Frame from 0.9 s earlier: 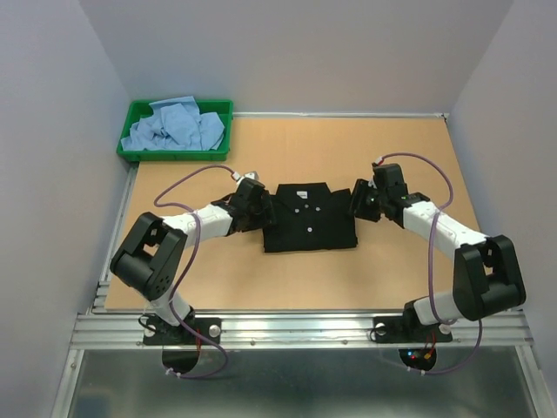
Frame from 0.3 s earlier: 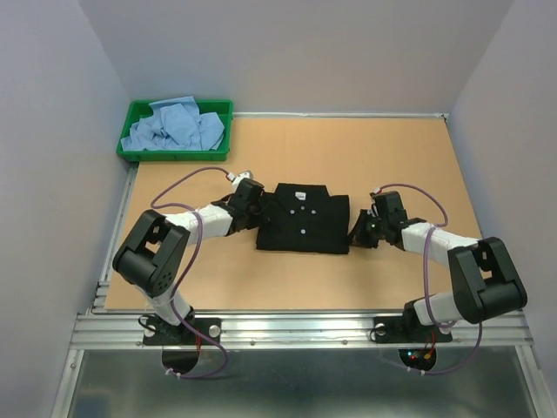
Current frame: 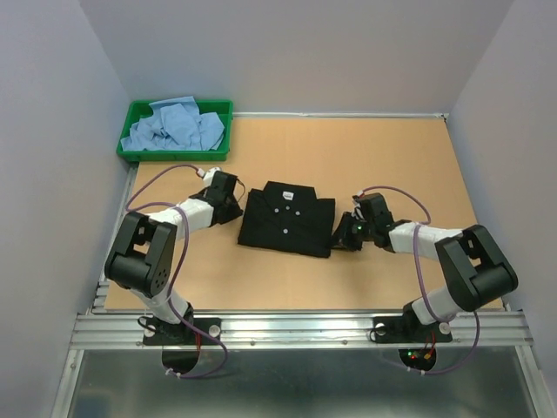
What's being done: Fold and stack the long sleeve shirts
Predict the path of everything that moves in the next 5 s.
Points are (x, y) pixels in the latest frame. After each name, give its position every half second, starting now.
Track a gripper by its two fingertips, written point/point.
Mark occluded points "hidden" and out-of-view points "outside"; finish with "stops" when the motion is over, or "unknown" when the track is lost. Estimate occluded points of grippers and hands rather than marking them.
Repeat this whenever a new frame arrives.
folded black button-up shirt: (287, 221) (280, 219) (280, 219) (229, 215) (197, 215) (185, 208) (176, 200) (168, 192) stops
robot's left gripper: (231, 216)/(238, 214) (221, 208)/(244, 197) (285, 214)/(309, 212) (240, 213)/(263, 207) (191, 212)/(216, 204) (197, 237)/(210, 214) (188, 230)/(194, 207) (169, 216)/(173, 194) (165, 212)/(168, 189) (168, 204)/(177, 178) (89, 236)/(115, 213)
robot's right gripper: (324, 245)/(326, 246) (319, 209)/(340, 213) (338, 203)/(363, 205) (336, 209)/(361, 209) (334, 212)/(359, 211) (335, 210)/(359, 208) (335, 212)/(359, 208) (334, 212)/(358, 209) (335, 212)/(360, 208) (348, 207)/(376, 204) (403, 187)/(437, 193)

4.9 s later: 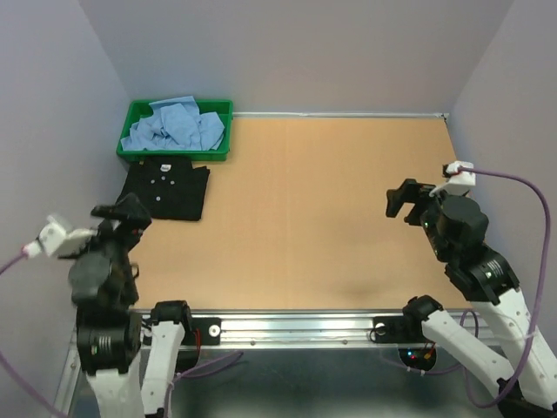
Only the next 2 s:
robot's left gripper: (111, 214)/(134, 190) (85, 274)/(112, 250) (94, 272)/(118, 248) (96, 268)/(121, 245) (95, 265)/(121, 243)
robot's right gripper: (390, 188)/(423, 192) (426, 198)/(461, 204) (422, 200)/(458, 203) (418, 200)/(454, 201) (416, 197)/(451, 198)

